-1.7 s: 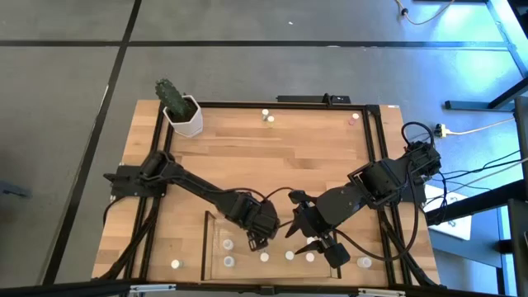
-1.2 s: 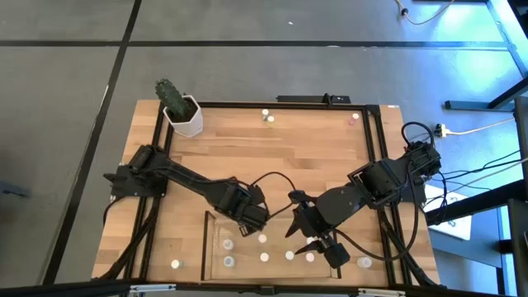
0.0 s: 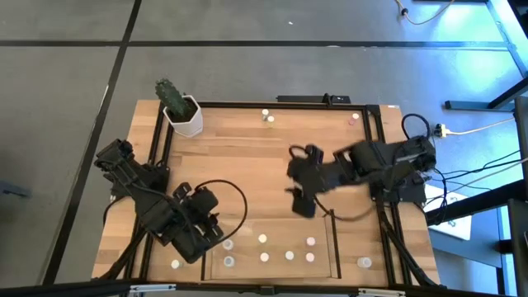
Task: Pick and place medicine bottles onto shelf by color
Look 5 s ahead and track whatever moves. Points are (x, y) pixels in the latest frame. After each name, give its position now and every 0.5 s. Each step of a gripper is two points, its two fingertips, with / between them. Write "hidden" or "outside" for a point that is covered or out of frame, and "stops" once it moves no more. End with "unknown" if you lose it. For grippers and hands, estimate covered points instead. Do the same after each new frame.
robot's left gripper: (211, 203)/(218, 212) (216, 192)/(223, 202) (214, 155)/(223, 163) (212, 140)/(222, 147) stops
robot's right gripper: (286, 191)/(289, 177) (282, 158)/(288, 147) (270, 143)/(276, 133) (271, 132)/(277, 125) (265, 125)/(273, 118) stops

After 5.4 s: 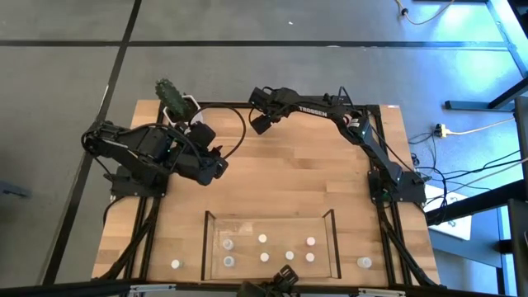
robot's left gripper: (212, 138)/(221, 146) (212, 138)/(221, 146) (212, 138)/(221, 147) (212, 139)/(221, 147) (212, 140)/(221, 148) (210, 145)/(218, 154) (207, 148)/(214, 157) (207, 147)/(214, 157) (207, 147)/(214, 157) (207, 143)/(215, 152) (207, 143)/(215, 152)
robot's right gripper: (267, 122)/(275, 116) (266, 123)/(274, 117) (268, 122)/(274, 118) (268, 122)/(273, 118) (264, 129)/(267, 124) (255, 166)/(255, 160) (258, 178)/(257, 172) (274, 172)/(272, 165) (285, 169)/(284, 162) (272, 172)/(271, 165) (273, 178)/(272, 171)

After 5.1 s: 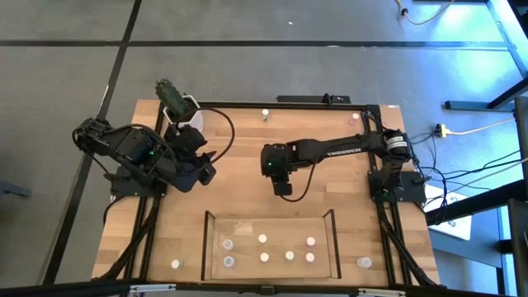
robot's left gripper: (207, 143)/(215, 152) (207, 143)/(215, 152) (207, 143)/(215, 152) (207, 143)/(215, 152) (207, 143)/(215, 152) (207, 143)/(215, 152) (207, 143)/(215, 152) (207, 143)/(215, 152) (219, 146)/(226, 156) (239, 146)/(244, 157) (258, 152)/(261, 162)
robot's right gripper: (272, 178)/(272, 171) (272, 179)/(271, 173) (271, 178)/(271, 172) (271, 179)/(271, 172) (271, 181)/(270, 171) (270, 178)/(270, 167) (271, 174)/(271, 162) (278, 160)/(280, 147) (295, 151)/(298, 137) (309, 145)/(311, 130) (315, 147)/(317, 132)

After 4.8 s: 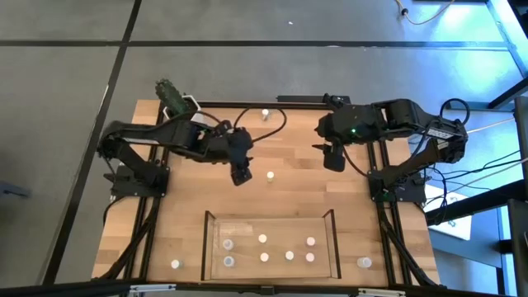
robot's left gripper: (247, 147)/(252, 158) (270, 164)/(270, 175) (256, 172)/(255, 182) (253, 182)/(252, 192) (262, 176)/(263, 186) (265, 169)/(268, 182) (269, 169)/(272, 183) (270, 168)/(273, 182) stops

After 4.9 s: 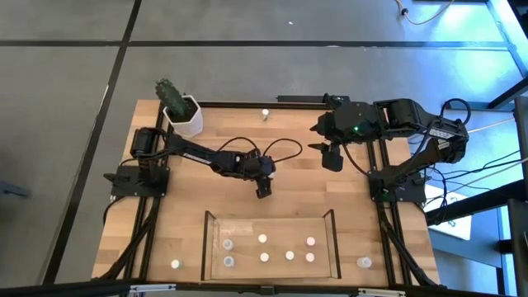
small yellow bottle with white cap: (271, 177) (270, 176) (266, 179) (254, 186) (246, 195) (249, 198) (252, 205) (253, 213) hidden hidden hidden
robot's left gripper: (270, 170)/(272, 179) (270, 173)/(271, 178) (267, 178)/(268, 183) (255, 182)/(256, 187) (250, 196)/(251, 201) (250, 200)/(251, 207) (257, 199)/(258, 206) (254, 209)/(256, 215) (256, 213)/(257, 219) (259, 219)/(260, 225) (262, 222)/(263, 228)
robot's right gripper: (308, 146)/(310, 131) (308, 146)/(310, 131) (308, 146)/(310, 130) (307, 145)/(310, 130) (307, 145)/(310, 130) (307, 149)/(309, 134) (323, 190)/(313, 176) stops

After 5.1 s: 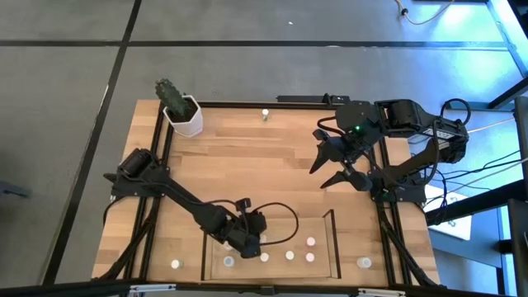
robot's left gripper: (262, 222)/(264, 228) (262, 222)/(264, 228) (262, 219)/(264, 230) (262, 218)/(264, 230) (261, 216)/(264, 228) (255, 204)/(258, 217) (230, 190)/(234, 203) (200, 206)/(206, 216) (174, 233)/(179, 244) (169, 250)/(173, 263) (166, 259)/(166, 272)

